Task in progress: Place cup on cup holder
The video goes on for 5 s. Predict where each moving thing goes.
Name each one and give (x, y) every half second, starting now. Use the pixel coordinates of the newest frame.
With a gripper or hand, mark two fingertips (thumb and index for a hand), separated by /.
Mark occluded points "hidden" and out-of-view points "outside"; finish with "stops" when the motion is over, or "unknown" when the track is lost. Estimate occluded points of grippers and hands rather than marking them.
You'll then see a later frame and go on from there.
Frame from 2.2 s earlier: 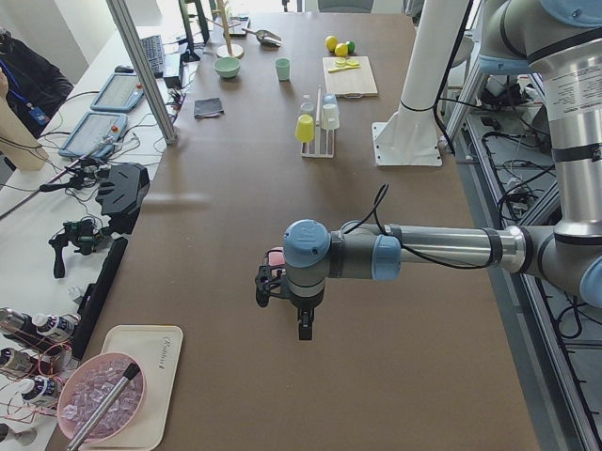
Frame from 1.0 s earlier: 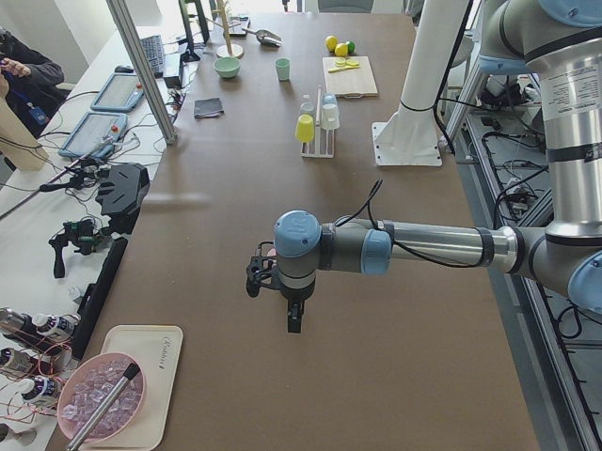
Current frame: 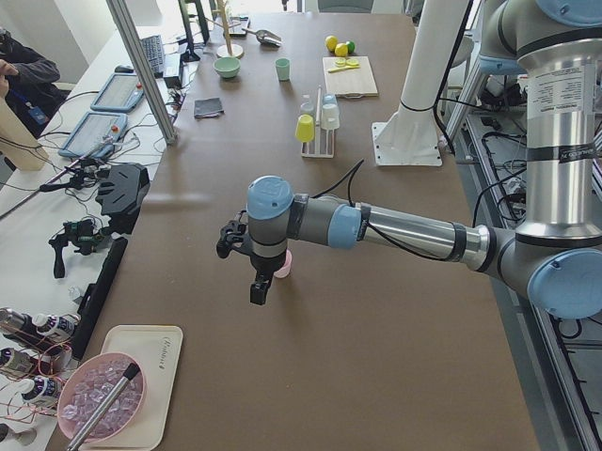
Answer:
hand on the right: (5, 62)/(1, 66) (4, 62)/(1, 66) (4, 62)/(0, 66) (3, 64)/(0, 68) (3, 69)/(0, 74) (2, 73)/(0, 78) (2, 74)/(0, 79) (22, 87)/(22, 95) (44, 101)/(46, 112) outside outside
robot's left gripper: (261, 301)/(273, 271) (240, 270)/(259, 248) (243, 240)/(266, 228) (262, 242)/(287, 236) (261, 245)/(288, 242) (260, 245)/(287, 242) (270, 251)/(296, 248) (266, 254)/(292, 252) (266, 262)/(292, 260) (269, 271)/(296, 269) (270, 275)/(296, 274)
robot's right gripper: (286, 12)/(287, 4) (286, 12)/(287, 3) (286, 9)/(288, 0) (284, 8)/outside (277, 22)/(276, 12) (274, 36)/(271, 25) (274, 50)/(269, 38) (275, 56)/(268, 45) (279, 61)/(269, 52) (277, 63)/(264, 56) (282, 63)/(268, 57)

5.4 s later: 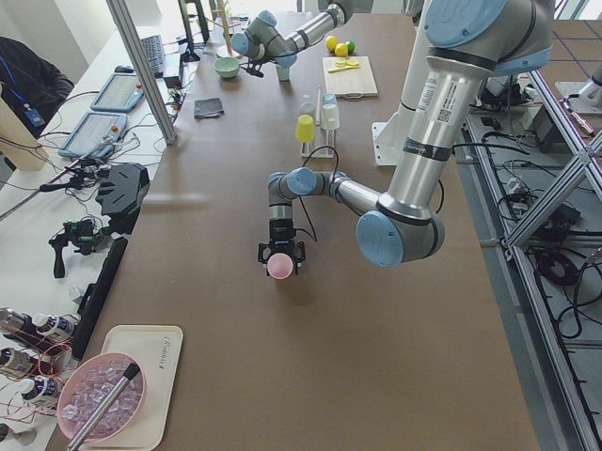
pink cup: (279, 266) (277, 265) (272, 263) (262, 254) (250, 237) (238, 219) (240, 210) (249, 201) (272, 161) hidden hidden
green cup: (282, 69) (282, 69) (282, 69) (282, 69) hidden hidden hidden hidden hidden hidden (270, 61)
robot's left gripper: (269, 277)/(296, 276) (267, 277)/(292, 277) (265, 275)/(285, 275) (249, 267)/(270, 266) (231, 238)/(253, 238) (220, 221)/(242, 223) (221, 214)/(242, 216) (236, 200)/(256, 200) (256, 157)/(276, 156) (282, 113)/(302, 113) (309, 86)/(328, 89)

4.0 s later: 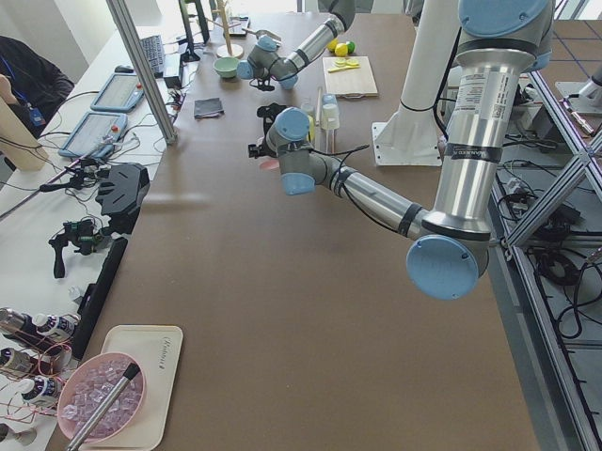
pink cup: (272, 161) hidden hidden hidden hidden hidden hidden hidden hidden hidden (331, 128)
green cup: hidden hidden (270, 61) (265, 62) (257, 63) (251, 63) (249, 61) (248, 62) (264, 66) (282, 72) (296, 76)
hand on the left: (8, 85)/(3, 76) outside outside outside (7, 66)/(14, 72) outside outside outside outside outside outside
hand on the right: outside outside (24, 80)/(20, 90) (16, 72)/(12, 80) (8, 62)/(3, 69) outside outside outside outside outside (3, 64)/(0, 70)
robot's left gripper: (256, 157)/(276, 156) (282, 113)/(302, 113) (309, 86)/(328, 89) (318, 91)/(335, 94) (325, 99)/(341, 102) (327, 103)/(343, 106) (324, 104)/(346, 108) (319, 98)/(342, 102) (301, 104)/(325, 105) (257, 154)/(280, 149) (237, 210)/(257, 203)
robot's right gripper: (290, 68)/(277, 67) (288, 66)/(276, 65) (281, 61)/(268, 59) (272, 61)/(260, 59) (262, 63)/(250, 61) (259, 63)/(248, 61) (257, 62)/(245, 59) (256, 61)/(244, 58) (268, 75)/(255, 73) (294, 76)/(280, 74) (305, 78)/(291, 73)

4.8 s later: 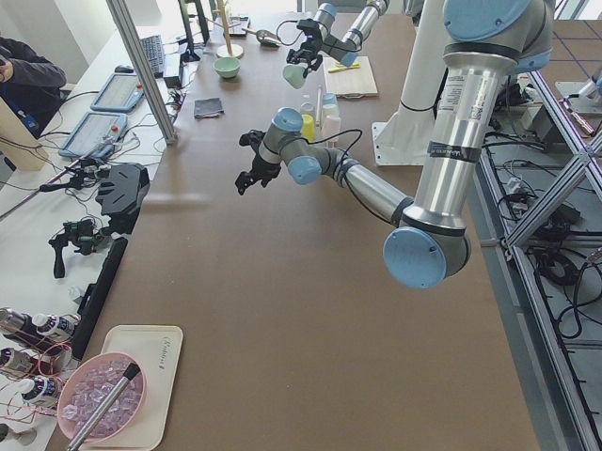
green cup: (294, 75) (298, 79) (302, 83) (307, 86) (309, 89) (312, 91) (313, 94) stops
robot's left gripper: (241, 194)/(262, 187) (229, 238)/(248, 228) (238, 284)/(250, 261) (268, 324)/(268, 291) (286, 340)/(287, 304) (281, 333)/(284, 298) (279, 328)/(282, 293) (275, 332)/(280, 297) stops
robot's right gripper: (303, 77)/(289, 74) (308, 82)/(294, 77) (311, 87)/(297, 81) (314, 90)/(300, 84) (316, 92)/(302, 86) (320, 94)/(306, 89) (321, 93)/(307, 88) (324, 91)/(306, 84) (325, 89)/(305, 82) (322, 81)/(302, 75) (321, 73)/(302, 69)

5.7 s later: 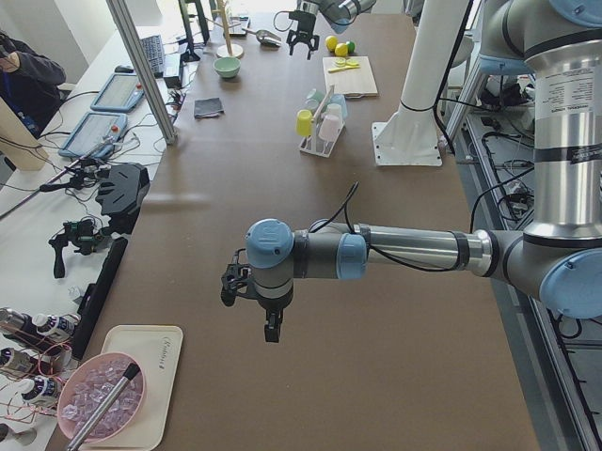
hand on the left: outside outside outside outside (7, 69)/(16, 73) (9, 73)/(12, 72) (10, 75)/(7, 70) (10, 78)/(4, 71) (8, 81)/(4, 74) stops
hand on the right: (8, 54)/(1, 59) (9, 52)/(2, 58) (10, 53)/(3, 60) (11, 61)/(5, 68) (14, 67)/(10, 74) (20, 74)/(19, 81) (26, 80)/(28, 88) (30, 85)/(33, 92) outside outside outside
robot's left gripper: (275, 335)/(280, 300) (273, 335)/(278, 300) (272, 335)/(278, 300) (273, 335)/(278, 300) (273, 336)/(278, 301) (273, 338)/(278, 303) (272, 339)/(277, 304) (268, 344)/(275, 309) (269, 345)/(275, 310) (271, 345)/(277, 310) (273, 340)/(277, 304)
robot's right gripper: (306, 60)/(290, 56) (296, 44)/(286, 37) (297, 27)/(294, 20) (304, 17)/(306, 12) (301, 15)/(304, 9) (299, 13)/(301, 7) (298, 12)/(299, 5) (294, 10)/(295, 3) stops

